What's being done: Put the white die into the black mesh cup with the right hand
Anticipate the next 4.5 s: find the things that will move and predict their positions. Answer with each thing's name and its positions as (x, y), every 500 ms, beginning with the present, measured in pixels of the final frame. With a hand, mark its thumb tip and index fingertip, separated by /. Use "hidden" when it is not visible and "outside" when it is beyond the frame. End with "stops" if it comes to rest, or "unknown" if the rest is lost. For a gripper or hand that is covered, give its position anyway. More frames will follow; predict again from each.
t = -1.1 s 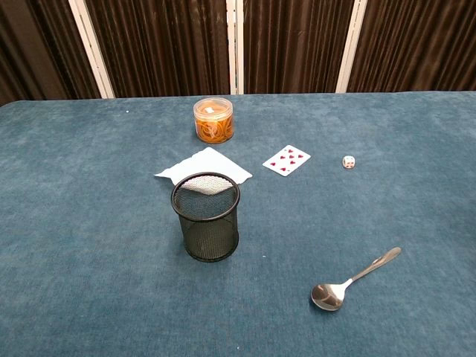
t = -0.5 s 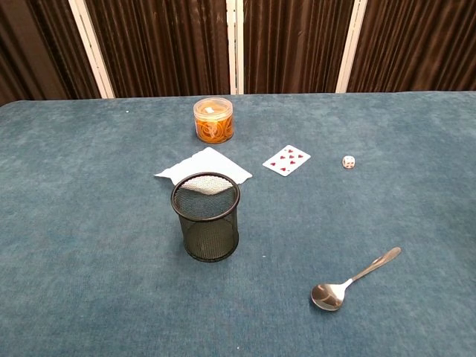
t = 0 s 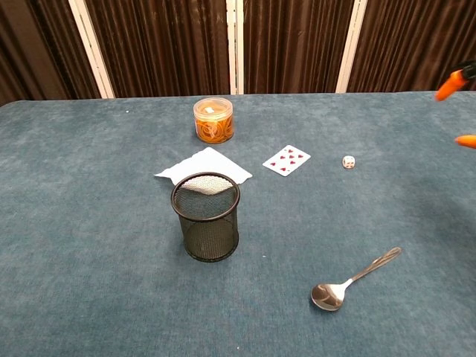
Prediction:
white die: (349, 162) (349, 162) (349, 162) (349, 162) (348, 162) (342, 156) (318, 123) (262, 110) (222, 177) (207, 226)
right robot hand: (456, 140)/(437, 98) (387, 142)/(377, 114) (362, 152)/(357, 134) (355, 163)/(352, 149) (349, 165)/(349, 156) (343, 158)/(343, 149) (320, 126)/(320, 115) (265, 114)/(264, 100) (231, 134)/(224, 110) (261, 135)/(245, 98)

